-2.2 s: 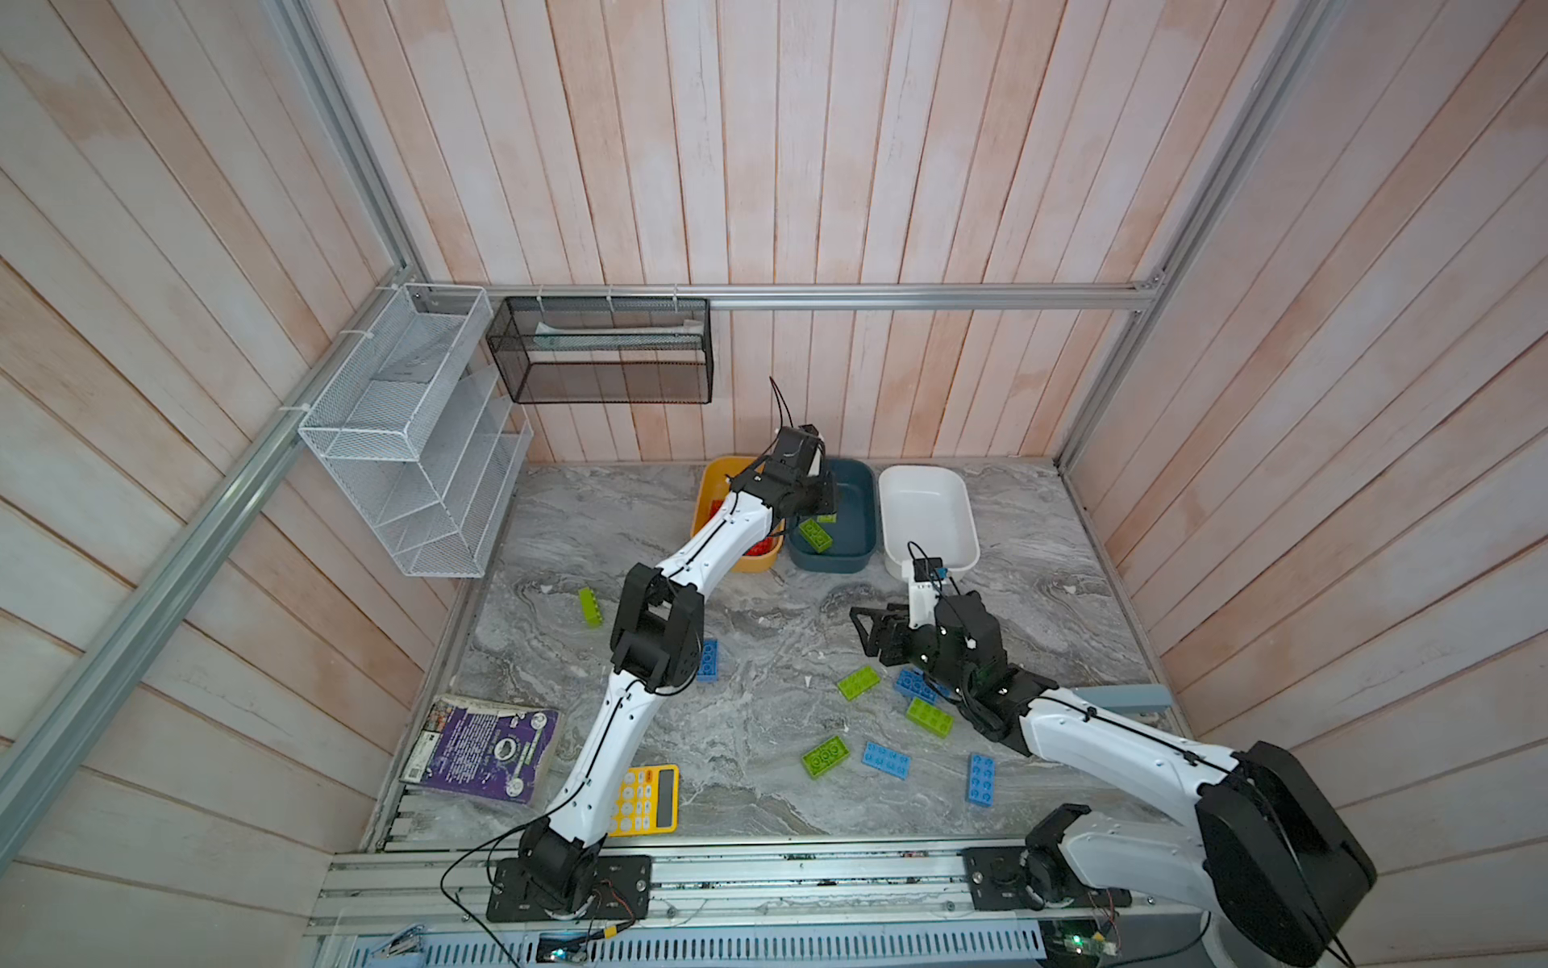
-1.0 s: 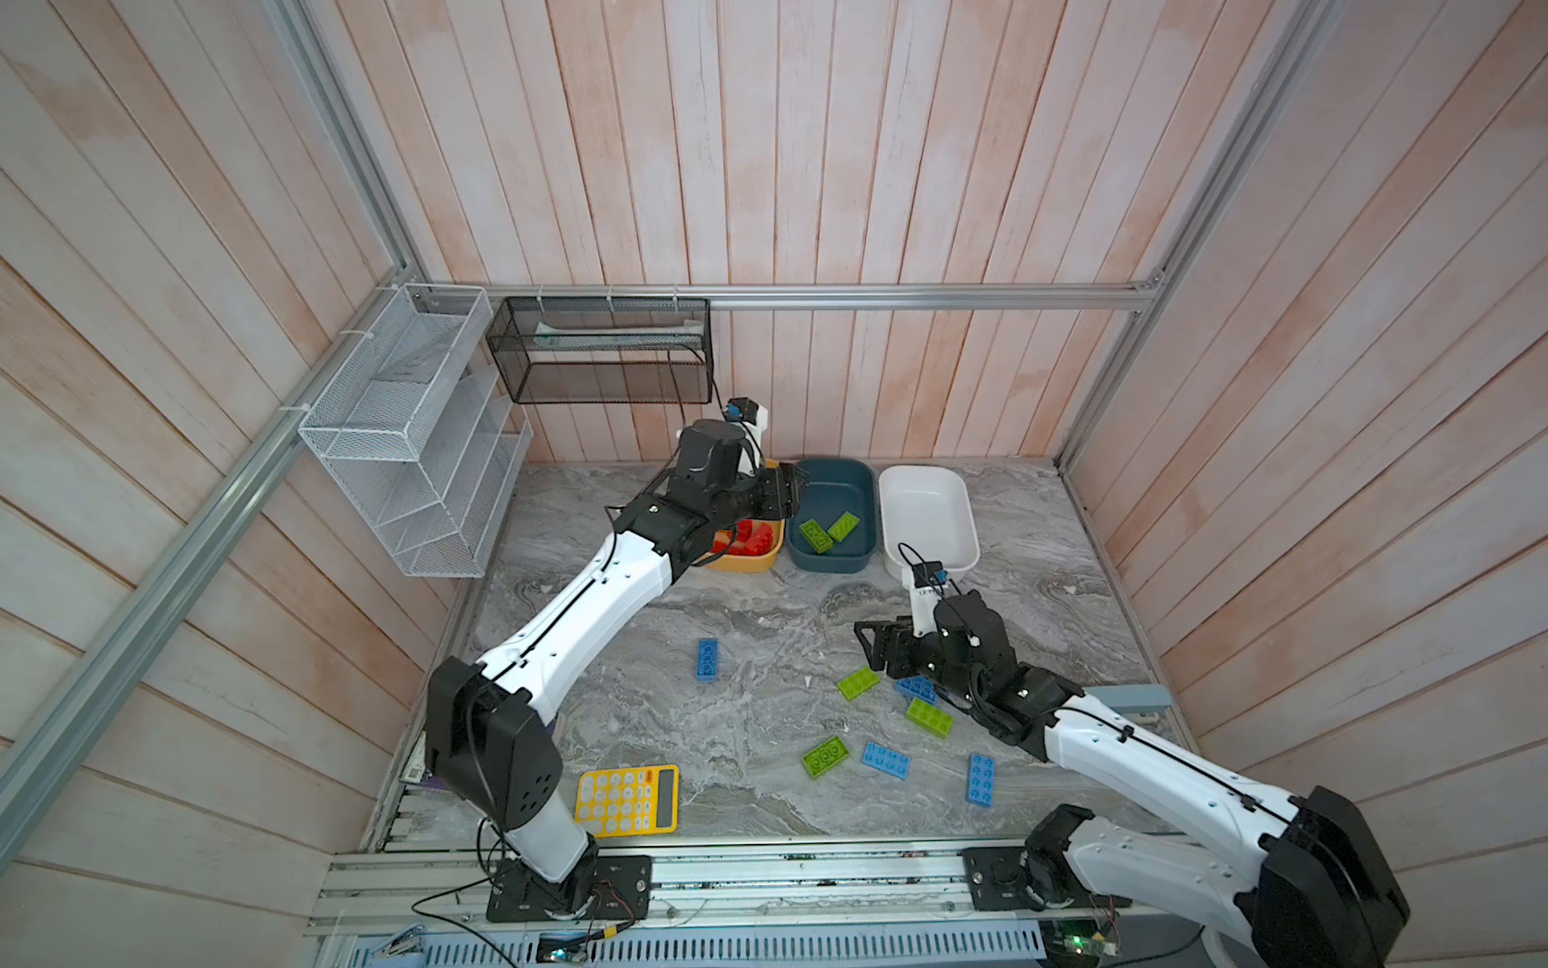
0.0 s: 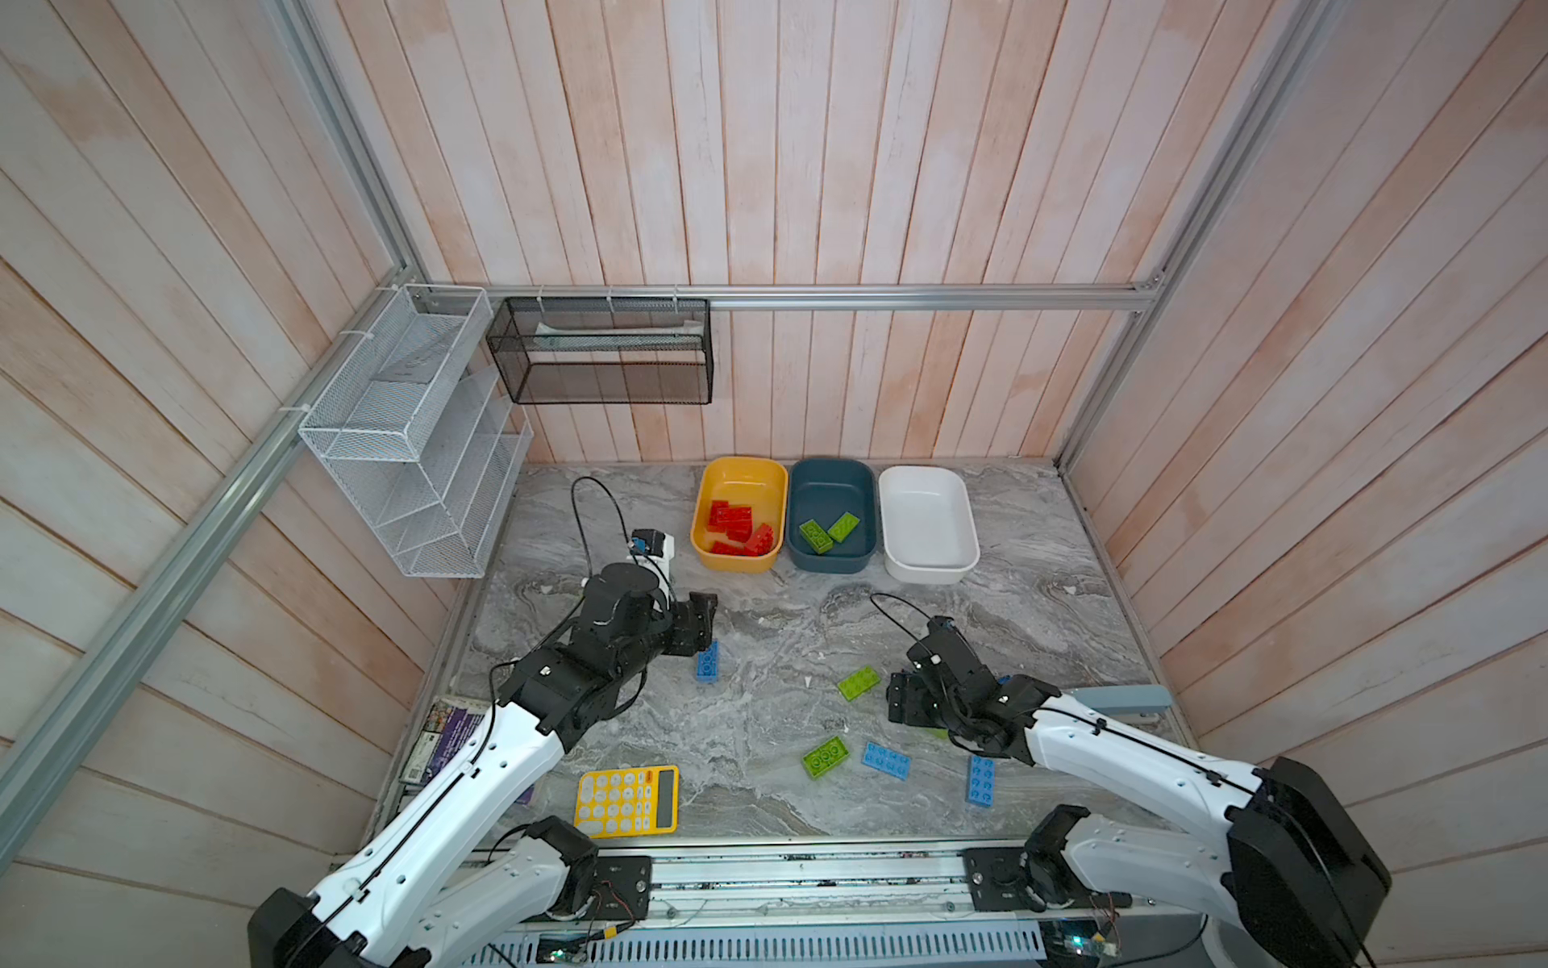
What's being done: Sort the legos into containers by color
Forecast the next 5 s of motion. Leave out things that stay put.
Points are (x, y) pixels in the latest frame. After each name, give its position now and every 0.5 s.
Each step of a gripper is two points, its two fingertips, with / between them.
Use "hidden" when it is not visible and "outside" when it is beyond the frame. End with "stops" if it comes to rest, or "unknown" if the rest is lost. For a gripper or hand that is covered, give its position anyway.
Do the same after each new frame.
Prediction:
green lego brick: (929, 716) hidden hidden hidden hidden hidden (841, 531) (851, 532) stops
robot's left gripper: (670, 598)/(715, 600) (669, 598)/(715, 601) (669, 599)/(715, 601) (669, 605)/(714, 607) (670, 631)/(714, 634) (676, 638)/(719, 643) (683, 644)/(726, 649) (703, 640)/(745, 651) (771, 685)/(811, 712) (814, 731)/(847, 769) (815, 747)/(840, 775)
robot's right gripper: (889, 692)/(939, 697) (895, 713)/(943, 716) (890, 714)/(913, 713) (875, 693)/(895, 691) (828, 569)/(847, 567) (822, 502)/(840, 502) (815, 503)/(838, 502) (809, 498)/(850, 497) (851, 513)/(903, 515) (889, 564)/(942, 570) (896, 575)/(949, 581)

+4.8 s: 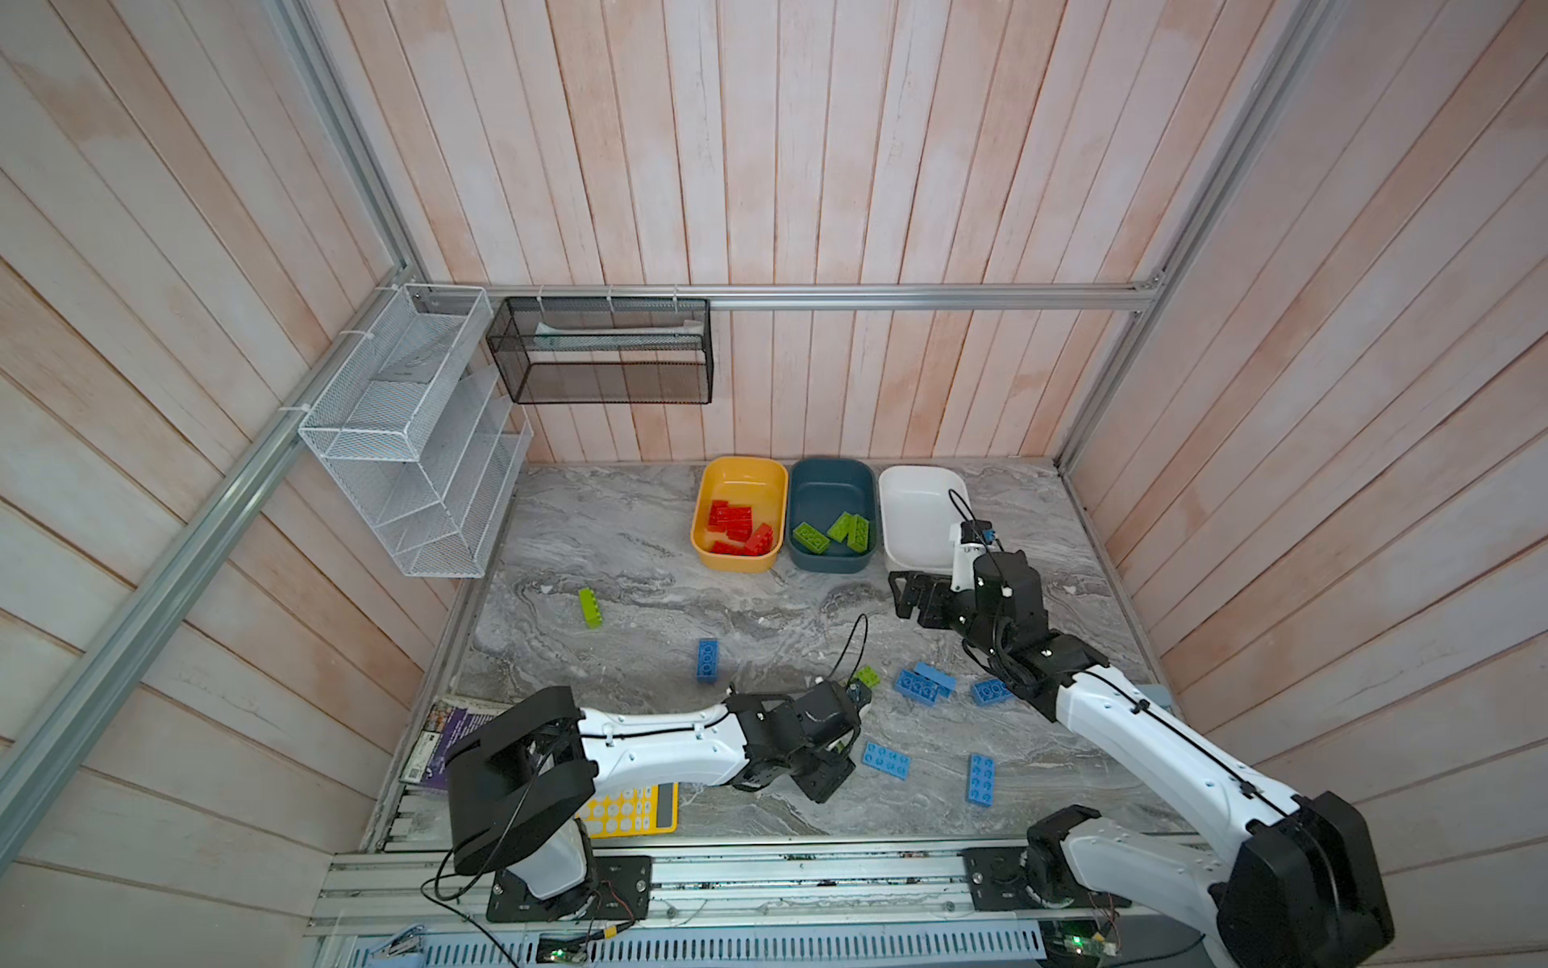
green lego brick: hidden hidden hidden (825, 612) hidden (817, 542) (839, 544) stops
robot's left gripper: (814, 740)/(844, 774) (826, 748)/(839, 764) (826, 719)/(840, 734) (813, 615)/(830, 626) (825, 530)/(841, 538) (834, 510)/(848, 516) (817, 511)/(847, 523) (765, 528)/(801, 538) (720, 585)/(756, 594) (712, 617)/(748, 625) (707, 617)/(743, 623)
robot's right gripper: (892, 575)/(944, 580) (899, 574)/(951, 579) (899, 580)/(951, 585) (900, 615)/(949, 622) (904, 616)/(950, 623) (903, 618)/(949, 625) (884, 622)/(931, 624) (838, 675)/(890, 661) (833, 684)/(885, 663) (835, 693)/(878, 672) (836, 677)/(869, 662)

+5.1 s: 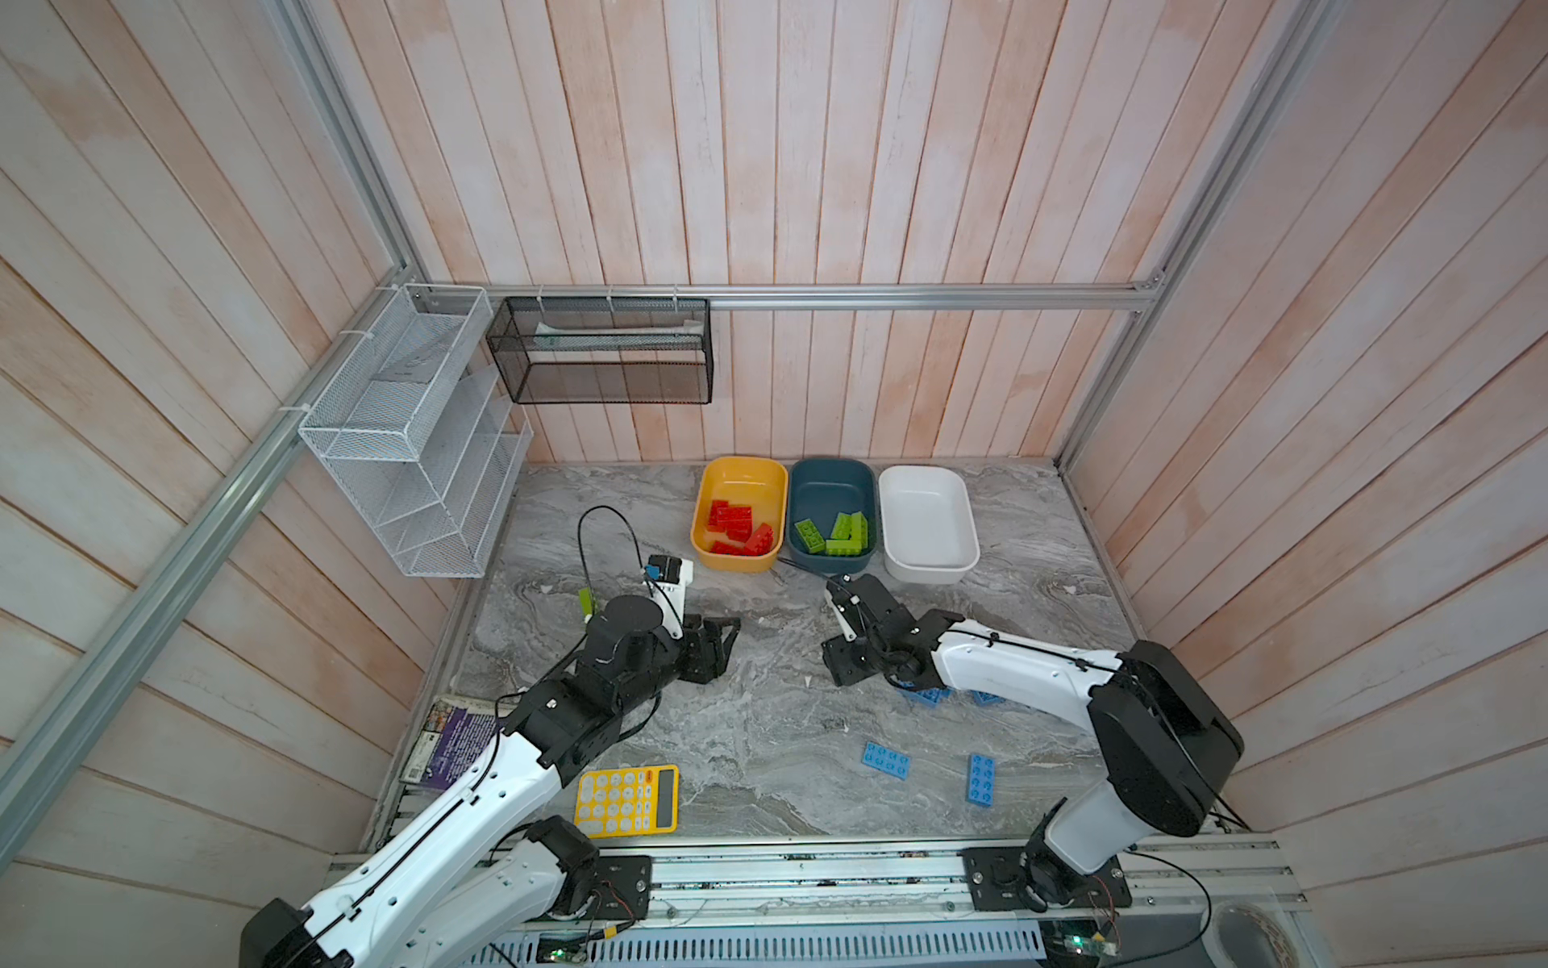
green lego brick: (590, 605) (590, 605) (590, 605) hidden (590, 605) hidden hidden hidden hidden (808, 533) (803, 532)
robot's left gripper: (702, 618)/(738, 623) (675, 640)/(712, 639) (658, 657)/(697, 652) (586, 617)/(626, 602) (567, 593)/(603, 580) (577, 611)/(605, 602) (590, 606)/(602, 602) (669, 508)/(682, 506) (816, 502)/(828, 503) (822, 507)/(843, 508) (804, 511)/(834, 512)
robot's right gripper: (827, 659)/(860, 645) (808, 536)/(843, 529) (805, 508)/(844, 503) (829, 516)/(876, 512) (825, 597)/(869, 587) (837, 628)/(880, 618) (842, 624)/(885, 616) (848, 623)/(891, 616) (859, 621)/(902, 615) (860, 620)/(904, 615) (869, 620)/(925, 626)

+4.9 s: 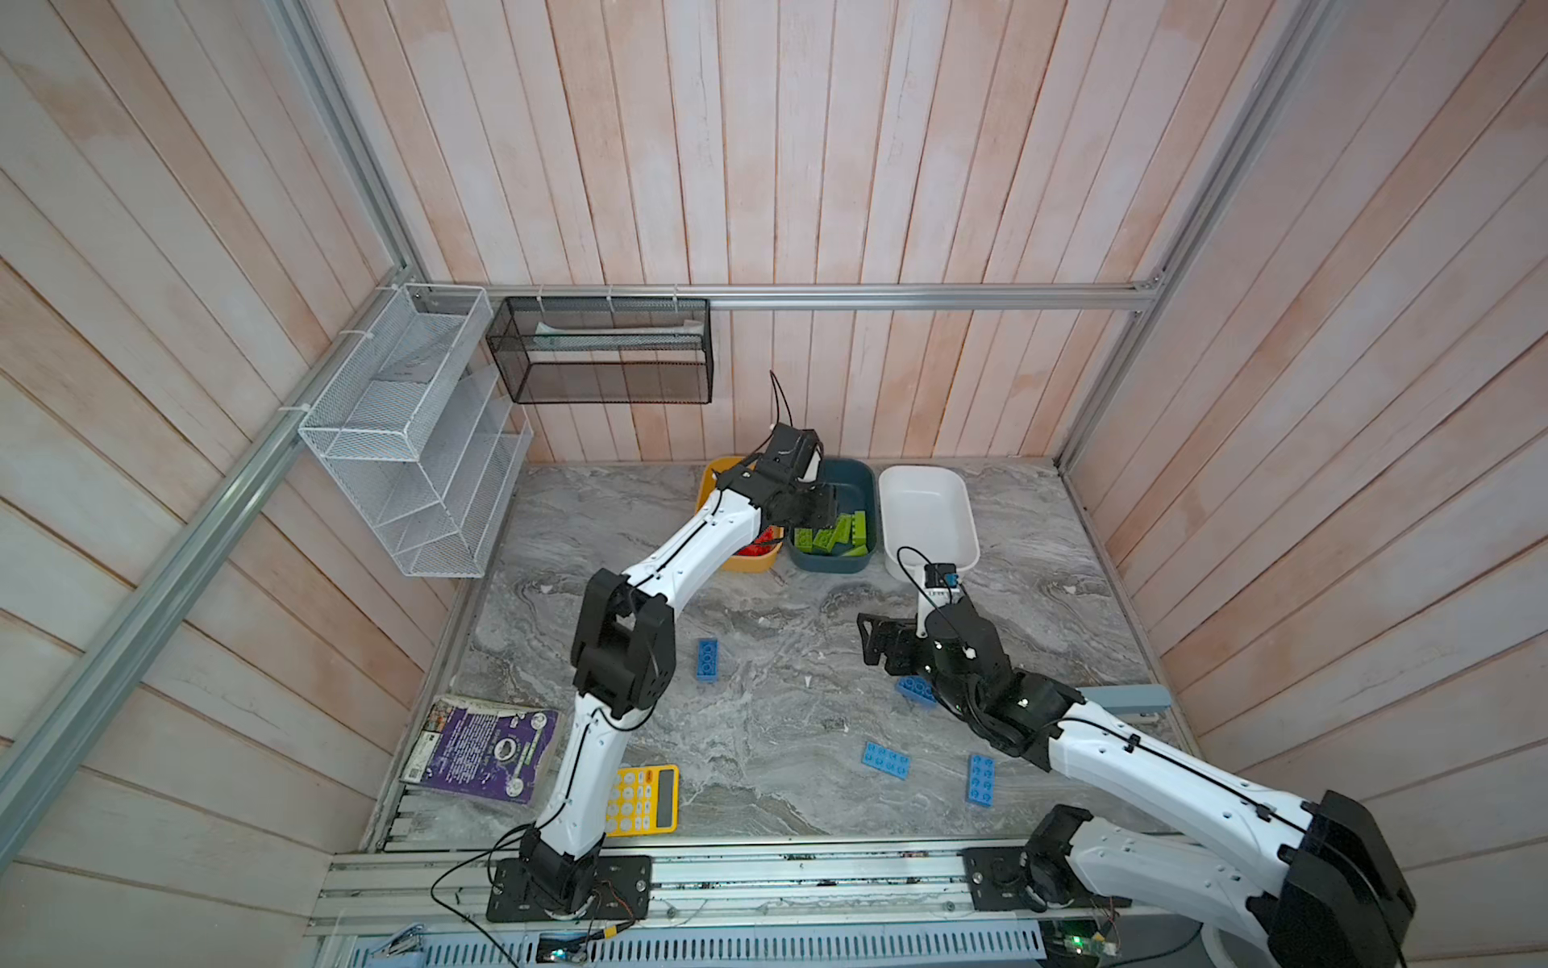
blue lego brick: hidden (934, 675) hidden hidden hidden hidden (917, 540) stops
robot's left gripper: (811, 509)/(840, 511) (774, 589)/(806, 593) (727, 636)/(760, 640) (723, 641)/(755, 645) (721, 641)/(754, 645) (703, 659)/(737, 662) (694, 677)/(731, 680) (678, 685)/(719, 686) (691, 680)/(724, 681) (704, 662)/(723, 663) (758, 593)/(777, 597)
robot's right gripper: (861, 617)/(915, 618) (904, 639)/(963, 659) (907, 666)/(964, 687) (909, 667)/(949, 682) (901, 628)/(940, 640) (901, 519)/(939, 531) (900, 513)/(946, 527) (907, 522)/(957, 538) (908, 556)/(956, 569) (911, 571)/(958, 583) (918, 571)/(962, 582)

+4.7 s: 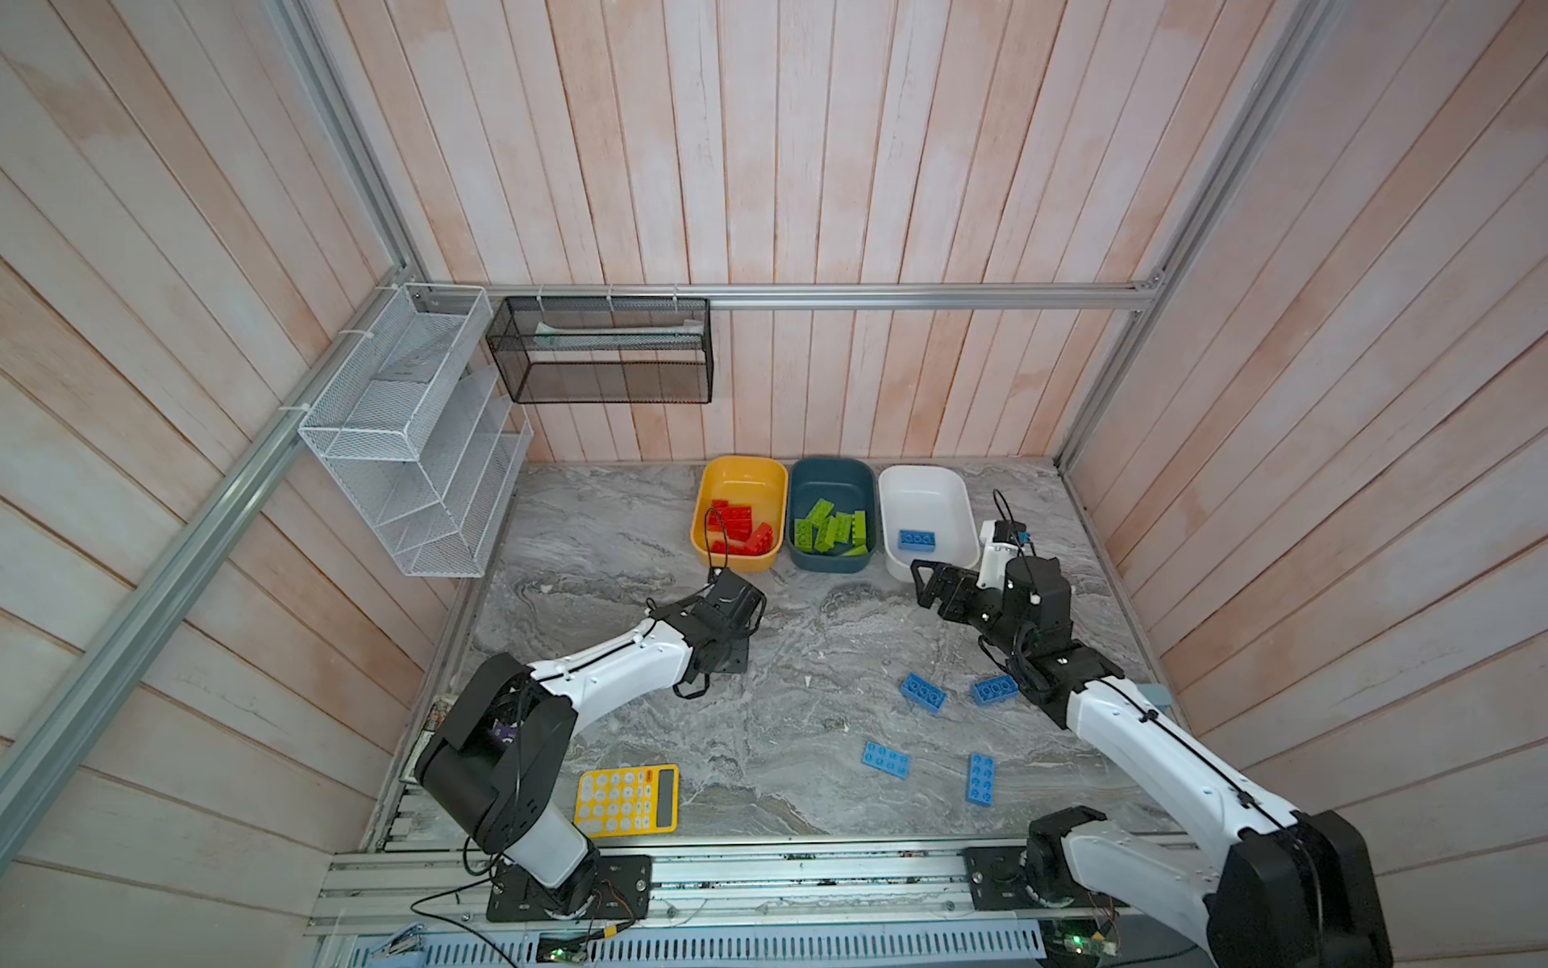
blue lego brick: hidden hidden (902, 501) (916, 515) (910, 547) stops
robot's left gripper: (712, 647)/(731, 649) (795, 560)/(813, 565) (884, 515)/(900, 521) (902, 528)/(917, 533) (887, 532)/(915, 543) (838, 582)/(869, 594) (811, 622)/(841, 633) (809, 625)/(839, 635) stops
robot's right gripper: (914, 564)/(960, 575) (931, 565)/(975, 576) (944, 574)/(989, 584) (943, 589)/(991, 600) (958, 611)/(1017, 635) (959, 644)/(1015, 677) (953, 675)/(1003, 708) (953, 675)/(985, 693) (945, 664)/(992, 688) (956, 652)/(1008, 676) (950, 653)/(998, 668)

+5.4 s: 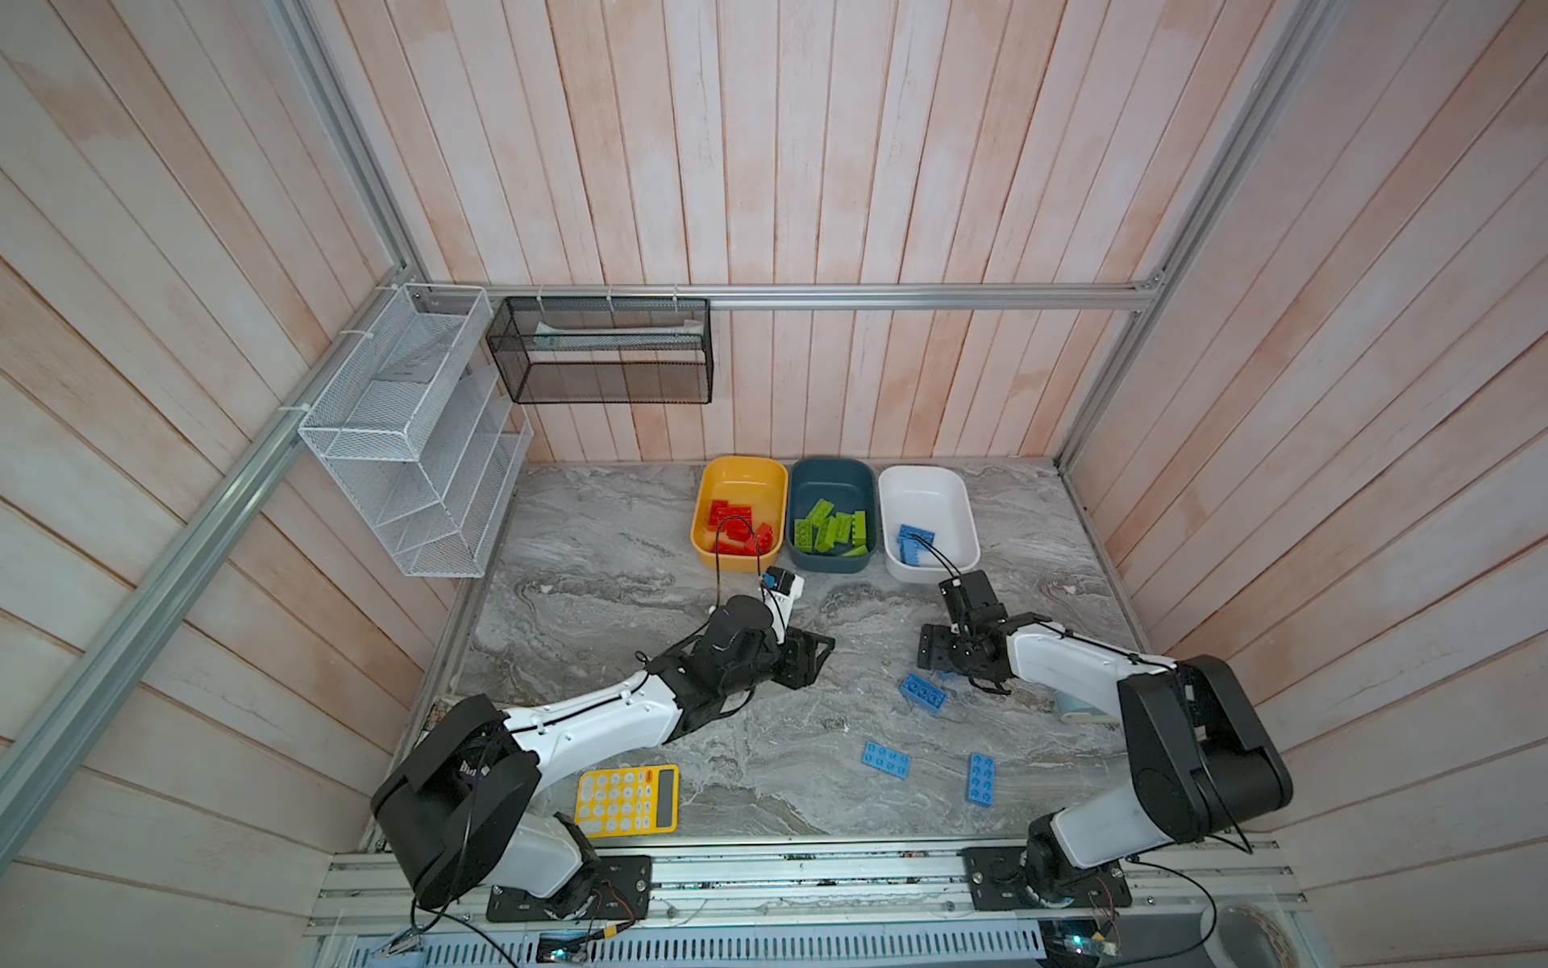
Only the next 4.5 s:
robot's left gripper: (803, 634)/(834, 644) (803, 635)/(834, 645) (801, 636)/(831, 646) (778, 668)/(809, 680) (779, 686)/(814, 702) (847, 669)/(895, 695) (897, 687)/(947, 718) (910, 681)/(950, 709) (904, 675)/(938, 700) (879, 576)/(914, 596)
robot's right gripper: (924, 653)/(974, 662) (906, 662)/(952, 666) (907, 661)/(946, 665) (906, 536)/(942, 543) (897, 502)/(942, 514) (927, 485)/(977, 504) (960, 496)/(1003, 524) (962, 505)/(1003, 532) (965, 516)/(1006, 545) (973, 567)/(1015, 597)

